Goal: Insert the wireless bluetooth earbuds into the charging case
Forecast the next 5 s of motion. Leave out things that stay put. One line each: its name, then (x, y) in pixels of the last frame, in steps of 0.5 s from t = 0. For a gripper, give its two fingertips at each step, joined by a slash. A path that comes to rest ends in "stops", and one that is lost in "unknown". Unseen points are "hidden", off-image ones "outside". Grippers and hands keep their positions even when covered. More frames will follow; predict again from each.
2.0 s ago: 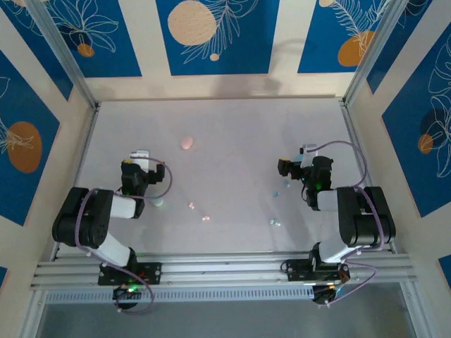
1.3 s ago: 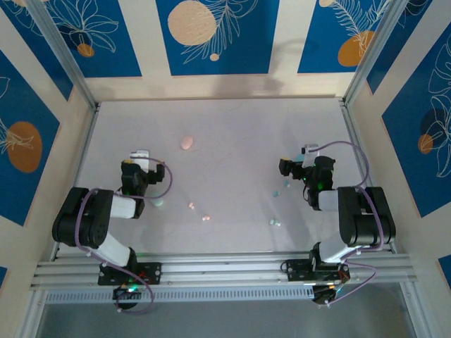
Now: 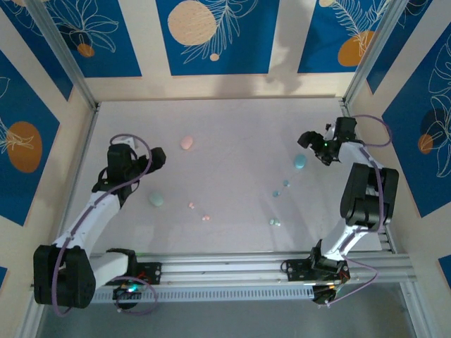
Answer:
blue charging case: (300, 161) (300, 161) (298, 161) (275, 167) (245, 181) (239, 185) (239, 184) (239, 184) (238, 182) (234, 178) (229, 174)
robot's left gripper: (138, 160)/(159, 152) (152, 167)/(169, 157) (155, 169)/(170, 160) (155, 170)/(171, 161) (153, 170)/(169, 162) (149, 169)/(167, 162) (144, 168)/(162, 160) (147, 168)/(164, 160) (154, 169)/(168, 161) (192, 170)/(205, 167) (213, 170)/(224, 170)
robot's right gripper: (300, 142)/(315, 154) (291, 151)/(307, 159) (294, 160)/(306, 164) (277, 161)/(286, 162) (236, 183)/(244, 180) (242, 180)/(254, 175) (238, 186)/(248, 175) (237, 191)/(246, 181) (237, 189)/(242, 182) (225, 181)/(228, 170) (224, 180)/(227, 169)

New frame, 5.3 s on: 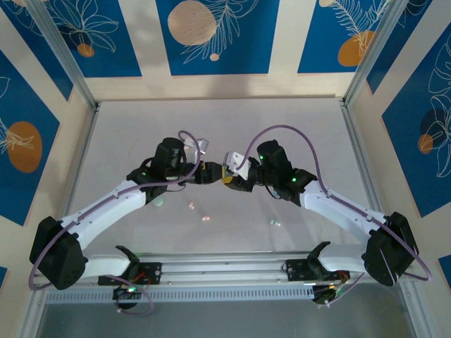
blue charging case: (227, 172) (225, 165) (225, 157) (225, 156) (226, 155) (229, 157) (230, 160) stops
robot's left gripper: (218, 172)/(226, 172) (221, 166)/(224, 165) (222, 159)/(223, 158) (222, 158)/(224, 156) (223, 157)/(224, 155) (206, 153)/(218, 163) (220, 161)/(226, 179) (226, 160)/(229, 175) stops
robot's right gripper: (223, 179)/(226, 168) (233, 179)/(241, 161) (231, 170)/(237, 151) (227, 165)/(232, 148) (227, 162)/(230, 152) (233, 162)/(235, 153) (234, 168)/(234, 159) stops

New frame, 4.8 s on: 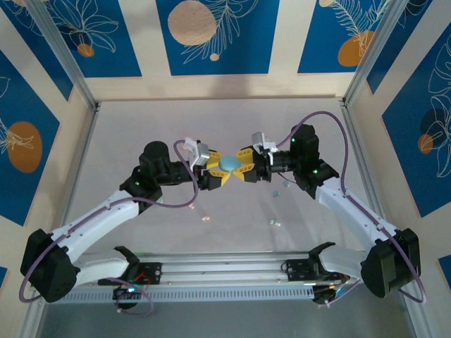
robot's left gripper: (227, 161)/(230, 174) (227, 161)/(230, 174) (227, 159)/(230, 173) (227, 161)/(230, 171) (227, 161)/(229, 170) (228, 163)/(230, 171) (227, 164)/(229, 172) (223, 164)/(226, 172) (223, 159)/(225, 168) stops
robot's right gripper: (233, 171)/(233, 161) (233, 170)/(232, 161) (232, 169)/(232, 159) (232, 170)/(232, 160) (232, 170)/(232, 157) (235, 162)/(236, 150) (232, 152)/(237, 143) (247, 143)/(257, 135) (229, 153)/(237, 154) (221, 155)/(224, 159) (222, 156)/(223, 159)

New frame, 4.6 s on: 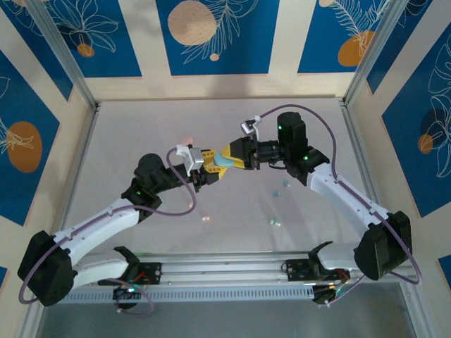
robot's left gripper: (222, 158)/(225, 166) (222, 155)/(225, 165) (221, 151)/(227, 164) (221, 150)/(227, 163) (221, 149)/(228, 162) (222, 149)/(228, 163) (222, 150)/(228, 162) (223, 151)/(228, 161) (224, 153)/(228, 161) (224, 157)/(227, 165) (225, 159)/(228, 166)
robot's right gripper: (221, 155)/(224, 160) (222, 155)/(223, 159) (222, 152)/(222, 156) (222, 151)/(222, 155) (222, 151)/(222, 155) (222, 150)/(222, 154) (222, 150)/(222, 154) (222, 150)/(222, 154) (225, 149)/(228, 157) (229, 163)/(238, 154) (230, 165)/(240, 154)

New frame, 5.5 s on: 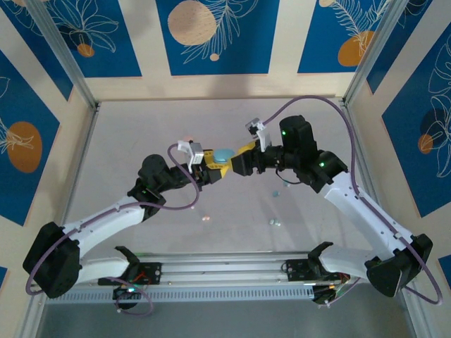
robot's right gripper: (229, 160)/(239, 152) (229, 148)/(241, 143) (254, 136)/(266, 135) (285, 166)/(292, 170) (285, 173)/(293, 176) (283, 179)/(291, 179) stops

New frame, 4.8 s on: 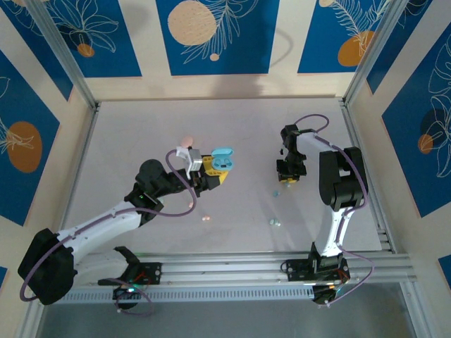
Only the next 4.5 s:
blue earbud: (288, 184) (288, 184) (261, 172) (240, 169) (240, 166) (237, 168) (238, 167) (234, 165) (220, 165) (215, 164)
robot's right gripper: (284, 181)/(289, 181) (284, 181)/(288, 181) (259, 167)/(262, 168) (237, 162)/(238, 164) (237, 160)/(238, 162) (235, 161)/(236, 165) (235, 159)/(236, 162) (230, 158)/(231, 160) (217, 161)/(219, 162) (213, 158)/(216, 158)

